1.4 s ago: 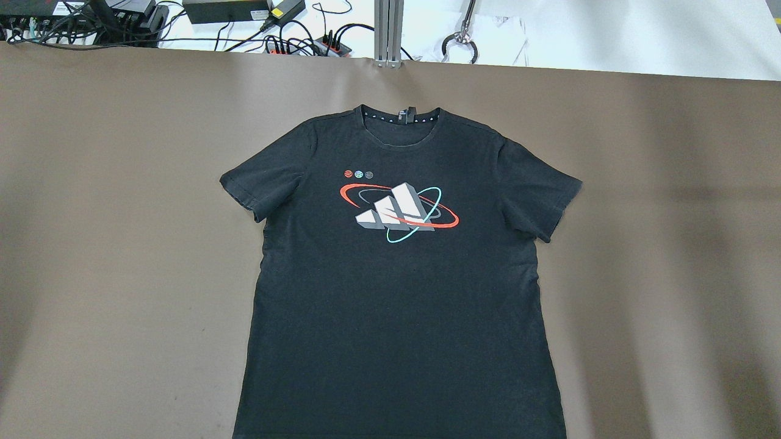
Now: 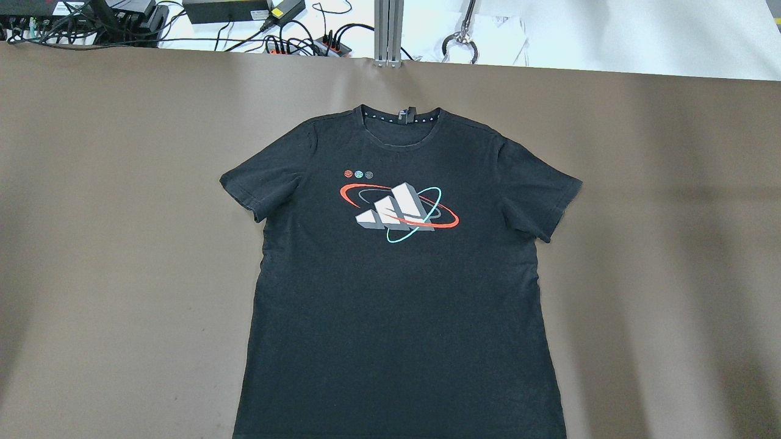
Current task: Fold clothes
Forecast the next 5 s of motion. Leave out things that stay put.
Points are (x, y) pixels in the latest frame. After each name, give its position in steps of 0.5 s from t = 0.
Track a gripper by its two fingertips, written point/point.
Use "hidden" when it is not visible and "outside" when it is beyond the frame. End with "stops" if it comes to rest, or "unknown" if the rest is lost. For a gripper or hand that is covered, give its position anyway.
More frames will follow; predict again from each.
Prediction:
robot's right gripper: outside outside (684, 179)/(729, 171) (607, 185)/(645, 180) (580, 191)/(613, 188) (572, 182)/(603, 183) (564, 183)/(590, 186) (570, 183)/(581, 184) (569, 177)/(569, 177) (529, 186)/(530, 186) (493, 179)/(494, 179)

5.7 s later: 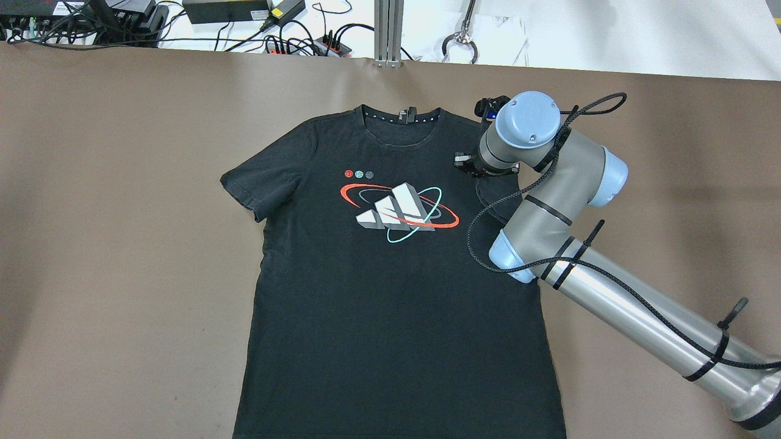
robot's left gripper: outside outside outside outside outside outside outside outside/(0, 126) (111, 135)/(149, 140) (178, 162)/(209, 162) (204, 175)/(222, 175)
robot's right gripper: (474, 176)/(475, 177) (469, 181)/(470, 181) (462, 180)/(466, 180) (449, 178)/(480, 182) (462, 198)/(501, 203) (467, 231)/(506, 235) (480, 262)/(521, 266) (486, 272)/(529, 277) (484, 264)/(527, 269) (479, 257)/(522, 263) (479, 257)/(522, 262)

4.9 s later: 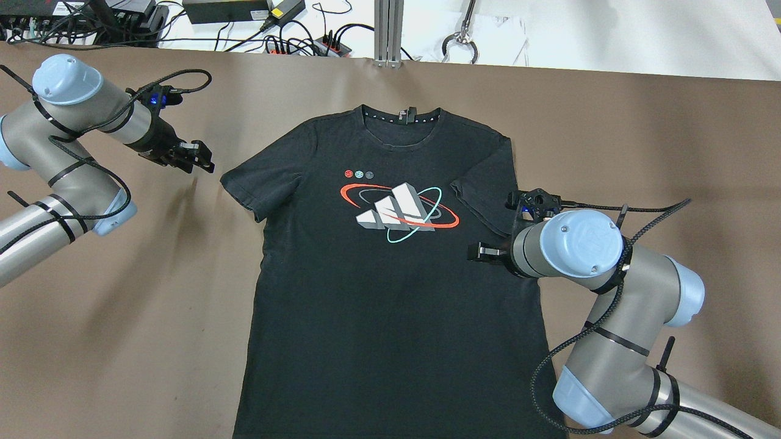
robot's left gripper: (198, 173)/(217, 173) (214, 181)/(231, 181) (228, 181)/(232, 181) (255, 165)/(256, 165) (302, 171)/(302, 171) (324, 165)/(324, 165) (334, 166)/(335, 166) (338, 171)/(342, 170) (320, 198)/(352, 188) (271, 278)/(309, 263) (254, 313)/(293, 295)
robot's right gripper: (479, 257)/(522, 263) (480, 256)/(523, 261) (481, 256)/(524, 261) (483, 257)/(526, 262) (485, 256)/(528, 262) (486, 256)/(529, 261) (485, 255)/(528, 261) (486, 255)/(529, 260) (478, 250)/(520, 258) (479, 272)/(520, 291) (528, 356)/(561, 381)

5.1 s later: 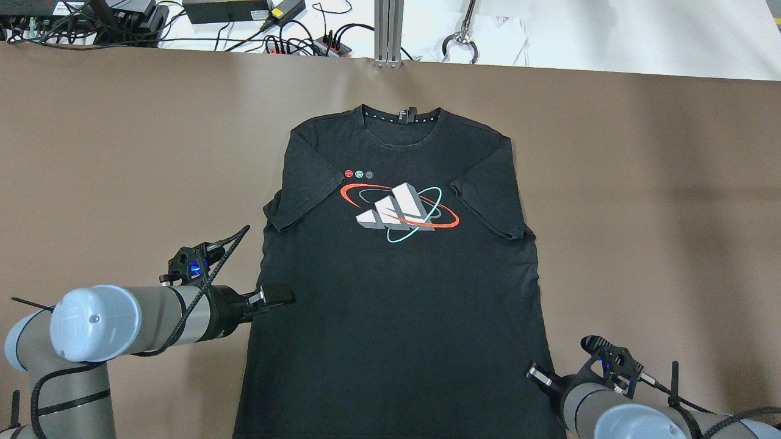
robot's left gripper: (256, 315)/(295, 297) (258, 316)/(297, 299) (262, 317)/(301, 299) (266, 315)/(305, 297) (267, 314)/(306, 296) (255, 327)/(293, 305) (213, 396)/(255, 377) (222, 432)/(251, 421) (229, 437)/(245, 430) outside/(246, 437) outside
robot's right gripper: (535, 374)/(562, 393) (546, 421)/(571, 436) (552, 438)/outside outside outside outside outside stops

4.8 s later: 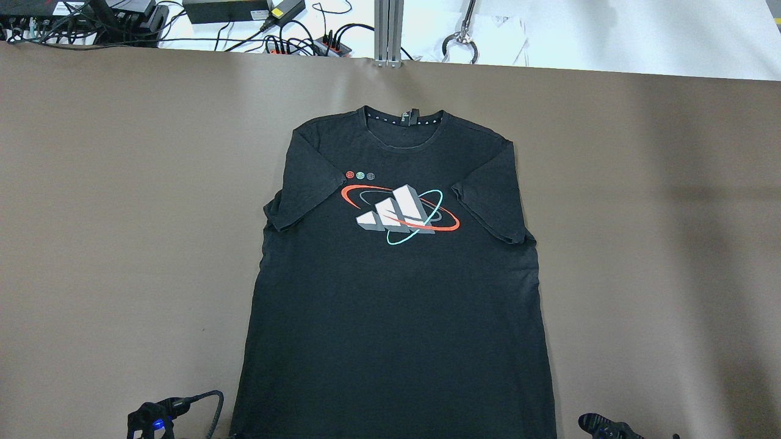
black printed T-shirt: (399, 282) (399, 282) (399, 282) (399, 280) (403, 243) (402, 215) (399, 203) (398, 198) (399, 194) stops
robot's left gripper: outside outside outside (241, 386)/(241, 386) (248, 276)/(249, 276) (226, 209)/(227, 209) (230, 164)/(231, 164) (254, 142)/(255, 142) (271, 118)/(272, 117) (256, 103)/(277, 91) (248, 91)/(270, 78)
robot's right gripper: outside outside outside (545, 426)/(546, 426) (553, 295)/(554, 295) (582, 207)/(582, 207) (571, 160)/(572, 160) (555, 146)/(555, 146) (536, 125)/(542, 127) (522, 113)/(543, 122) (526, 166)/(551, 178)

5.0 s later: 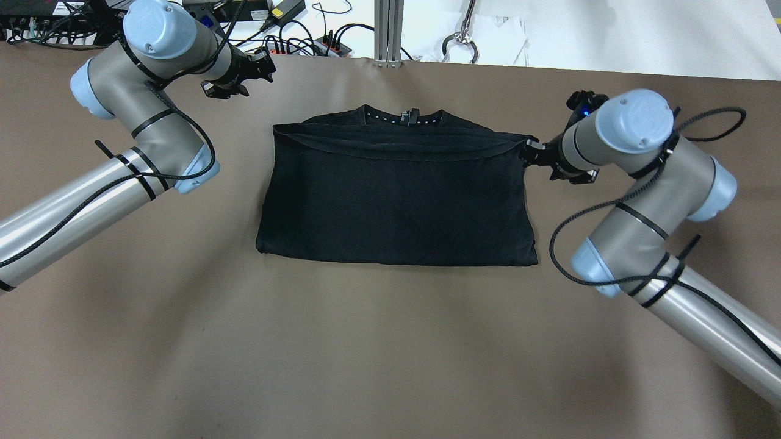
black printed T-shirt: (399, 191) (399, 191) (399, 191) (399, 191) (399, 191) (426, 244) (426, 321) stops
robot's left gripper: (248, 91)/(271, 79) (239, 77)/(261, 64) (237, 76)/(260, 62) (237, 75)/(259, 61) (235, 73)/(257, 60) (240, 78)/(262, 64) (245, 79)/(267, 66) (263, 111)/(285, 97) (271, 207)/(296, 191) (273, 256)/(299, 242) (273, 261)/(296, 248)
robot's right gripper: (526, 164)/(551, 176) (520, 226)/(546, 242) (520, 253)/(543, 269) (521, 261)/(532, 269) (540, 282)/(540, 282) (518, 389)/(518, 389) outside (439, 415)/outside (459, 335)/(498, 365) (465, 320)/(503, 349) (465, 318)/(503, 347)

